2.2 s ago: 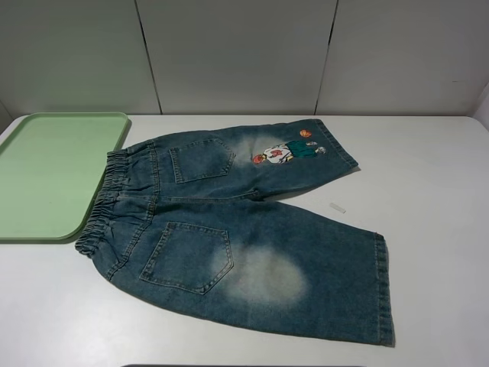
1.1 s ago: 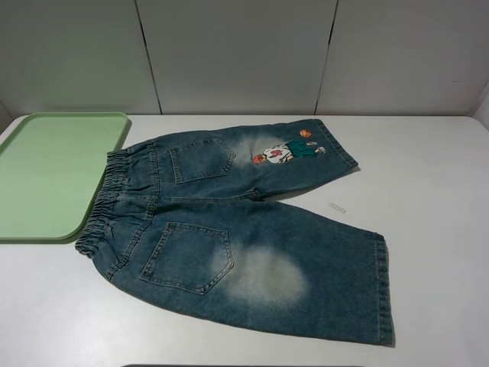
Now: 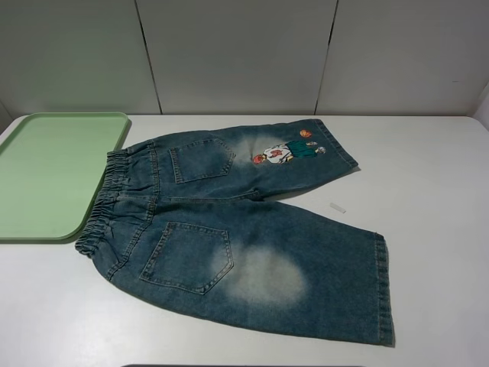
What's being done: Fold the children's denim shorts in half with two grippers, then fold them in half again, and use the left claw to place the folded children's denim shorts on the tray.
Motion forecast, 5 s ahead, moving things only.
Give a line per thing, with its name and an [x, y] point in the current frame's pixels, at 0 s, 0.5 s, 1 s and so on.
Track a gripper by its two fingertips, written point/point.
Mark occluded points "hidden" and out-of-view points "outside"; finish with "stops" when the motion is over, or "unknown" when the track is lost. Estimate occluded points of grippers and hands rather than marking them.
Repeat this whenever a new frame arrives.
left gripper: outside outside outside outside outside outside [39, 213]/[4, 174] [71, 240]/[32, 187] [78, 265]/[34, 203] [65, 287]/[17, 222] [50, 303]/[16, 234]
right gripper: outside outside outside outside outside outside [468, 204]/[484, 173] [415, 227]/[455, 183] [378, 260]/[419, 201] [356, 297]/[380, 224] [353, 303]/[372, 230]

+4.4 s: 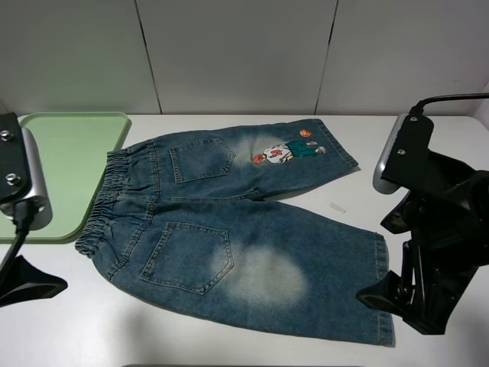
left gripper: [66, 285]/[17, 220] [52, 301]/[16, 232] [38, 317]/[16, 244] [48, 314]/[42, 242] [60, 311]/[60, 242] [71, 309]/[77, 243] [80, 307]/[90, 244] [86, 305]/[98, 246] [87, 301]/[101, 244] [88, 293]/[101, 240] [97, 286]/[110, 237]
right gripper: [357, 296]/[381, 223] [353, 302]/[373, 230] [349, 309]/[365, 236] [346, 315]/[359, 241] [348, 324]/[359, 250] [350, 333]/[359, 260] [350, 340]/[359, 267] [349, 344]/[360, 273] [346, 345]/[359, 276] [342, 343]/[357, 276] [342, 343]/[357, 275]

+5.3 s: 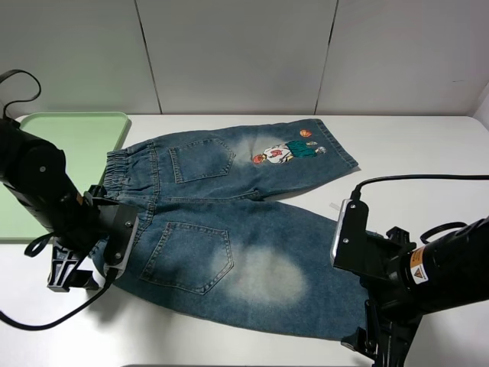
left gripper: [99, 286]/[114, 238] [106, 266]/[111, 249] [108, 251]/[109, 245] stops
right gripper: [342, 343]/[357, 275] [342, 343]/[357, 276] [354, 360]/[366, 292] [350, 358]/[363, 293] [346, 355]/[357, 296] [344, 346]/[352, 299] [342, 338]/[348, 302] [340, 330]/[344, 305] [342, 322]/[344, 309] [344, 315]/[346, 307] [347, 304]/[349, 297]

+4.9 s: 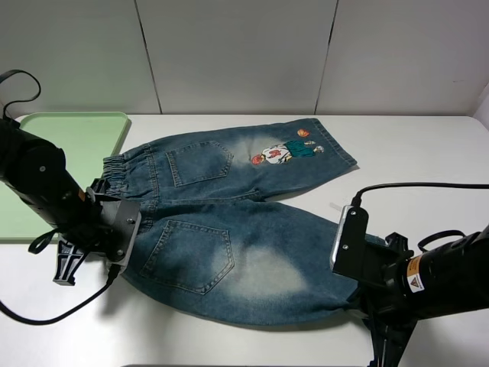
children's denim shorts: [235, 226] [233, 221] [231, 215] [230, 208] [230, 200] [230, 195] [231, 193] [232, 192] [227, 186] [223, 183] [221, 183]
left gripper: [107, 252]/[109, 246] [104, 257]/[105, 252] [100, 259]/[102, 254] [97, 261]/[98, 255] [88, 250]/[89, 244] [76, 240]/[77, 235] [63, 234]/[64, 229] [50, 228]/[51, 223] [52, 211]/[52, 206] [64, 198]/[64, 193] [83, 193]/[82, 188]
right gripper: [347, 307]/[348, 300] [349, 291]/[352, 284] [351, 261]/[354, 255] [352, 234]/[355, 228] [352, 209]/[354, 202] [352, 189]/[355, 183] [354, 174]/[356, 168] [355, 159]/[357, 153] [357, 146]/[360, 140] [353, 137]/[355, 131] [337, 132]/[340, 126]

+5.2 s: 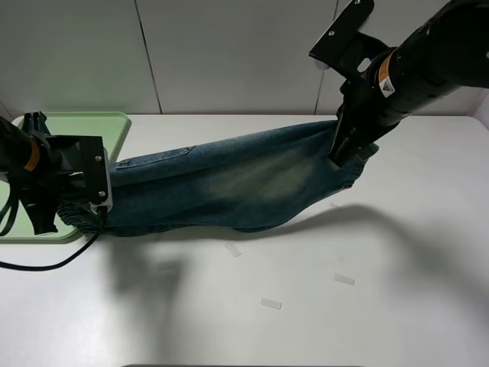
children's denim shorts: [220, 182] [221, 183] [219, 181] [216, 180] [214, 180] [212, 183] [209, 186] stops
left gripper: [86, 193]/[86, 187] [105, 184]/[103, 178] [114, 179]/[112, 174] [111, 174]/[110, 168] [115, 180]/[114, 175] [116, 184]/[114, 176] [112, 194]/[100, 167] [106, 196]/[91, 158] [97, 191]/[82, 150] [53, 164]/[35, 121] [20, 144]/[0, 99]
right gripper: [332, 130]/[334, 124] [324, 131]/[327, 125] [325, 125]/[327, 119] [321, 127]/[323, 121] [319, 125]/[321, 119] [313, 134]/[314, 127] [312, 152]/[303, 138] [315, 156]/[300, 141] [315, 155]/[300, 140] [319, 140]/[305, 123] [322, 128]/[308, 111]

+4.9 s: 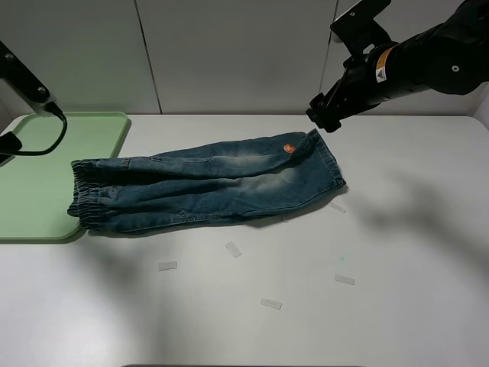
right gripper: [322, 128]/[308, 111] [322, 130]/[308, 113] [317, 131]/[303, 115] [296, 143]/[281, 126] [298, 147]/[283, 131] [294, 164]/[280, 148] [282, 179]/[267, 163] [274, 186]/[260, 171] [274, 187]/[263, 173] [269, 187]/[261, 174] [258, 171]/[253, 162]

